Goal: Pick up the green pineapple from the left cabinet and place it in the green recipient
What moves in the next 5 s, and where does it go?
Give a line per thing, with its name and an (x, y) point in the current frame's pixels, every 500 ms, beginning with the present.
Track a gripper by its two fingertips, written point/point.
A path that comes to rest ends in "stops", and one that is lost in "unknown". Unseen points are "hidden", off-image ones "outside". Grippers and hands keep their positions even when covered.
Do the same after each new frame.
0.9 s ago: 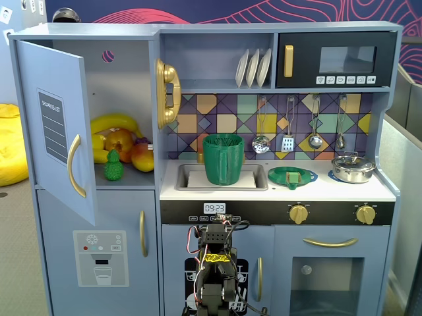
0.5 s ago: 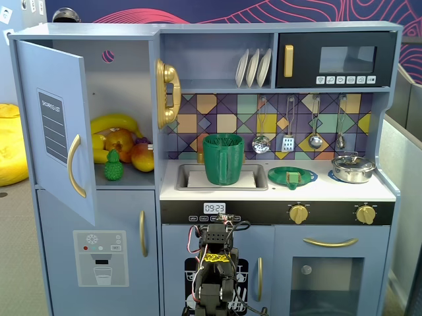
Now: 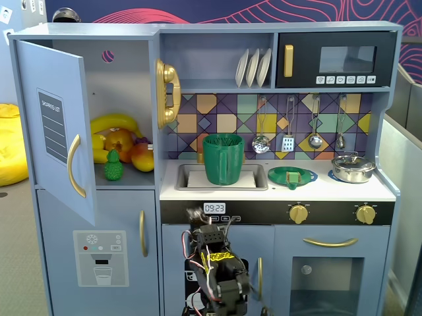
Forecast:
green toy pineapple: (113, 166) (113, 166) (113, 166) (113, 166) (113, 166) (113, 166) (114, 166) (116, 166) (116, 167) (158, 164) hidden
gripper: (199, 265)/(199, 265) (144, 191)/(157, 187) (135, 176)/(154, 170) (131, 169)/(149, 164) (128, 157)/(146, 151) (121, 155)/(139, 149) (116, 155)/(134, 149) (113, 153)/(126, 149) (112, 156)/(118, 153) (153, 149)/(159, 145) (208, 136)/(215, 135)

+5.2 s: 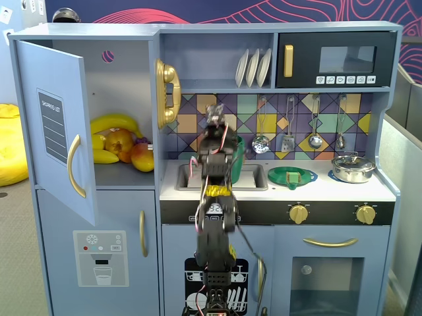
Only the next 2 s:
gripper: (218, 117)/(225, 117) (225, 104)/(231, 103) (225, 104)/(245, 104) (223, 114)/(241, 113) (226, 213)/(240, 216)

